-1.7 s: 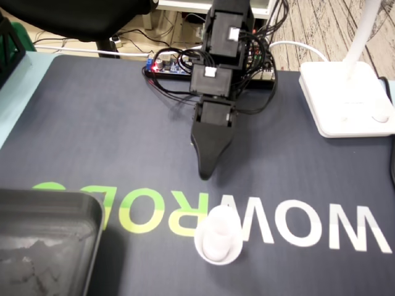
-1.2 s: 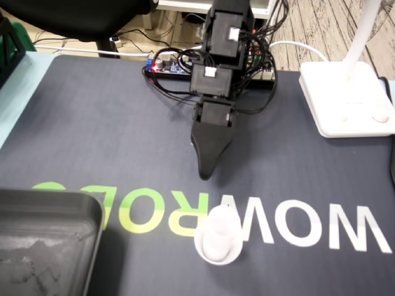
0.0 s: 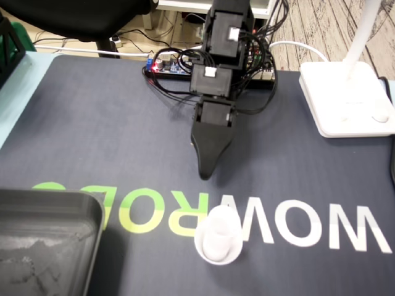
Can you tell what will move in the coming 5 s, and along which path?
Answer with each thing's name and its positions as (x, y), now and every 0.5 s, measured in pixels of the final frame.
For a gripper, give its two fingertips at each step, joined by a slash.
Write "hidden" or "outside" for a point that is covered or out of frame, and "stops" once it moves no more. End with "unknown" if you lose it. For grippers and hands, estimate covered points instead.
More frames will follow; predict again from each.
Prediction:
black robot gripper: (205, 179)/(205, 177) (205, 179)/(205, 177) (205, 179)/(205, 177) (205, 179)/(205, 177) (205, 179)/(205, 177) (207, 179)/(207, 178) (207, 179)/(212, 180) (196, 190)/(232, 184) (193, 208)/(252, 203) (196, 238)/(264, 241) (194, 251)/(256, 254)

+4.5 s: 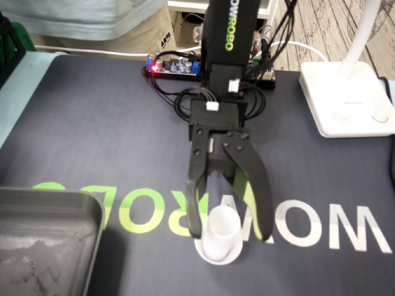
tall narrow white cup: (220, 232) (220, 232) (220, 232) (215, 230) (216, 228) (120, 256) hidden hidden hidden (114, 282) (143, 273)
black robot gripper: (196, 237)/(264, 240) (195, 250)/(256, 253) (195, 257)/(244, 262) (199, 259)/(231, 263) (203, 264)/(234, 267) outside outside outside outside outside outside

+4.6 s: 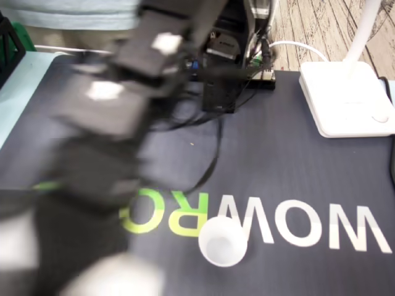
tall narrow white cup: (114, 282) (153, 269) (192, 257) (230, 244) (229, 239) stops
black robot gripper: outside outside outside (212, 280)/(244, 283) (216, 251)/(273, 255) (217, 215)/(272, 215) (212, 192)/(229, 190) (208, 182)/(209, 180) (205, 181)/(205, 178) stops

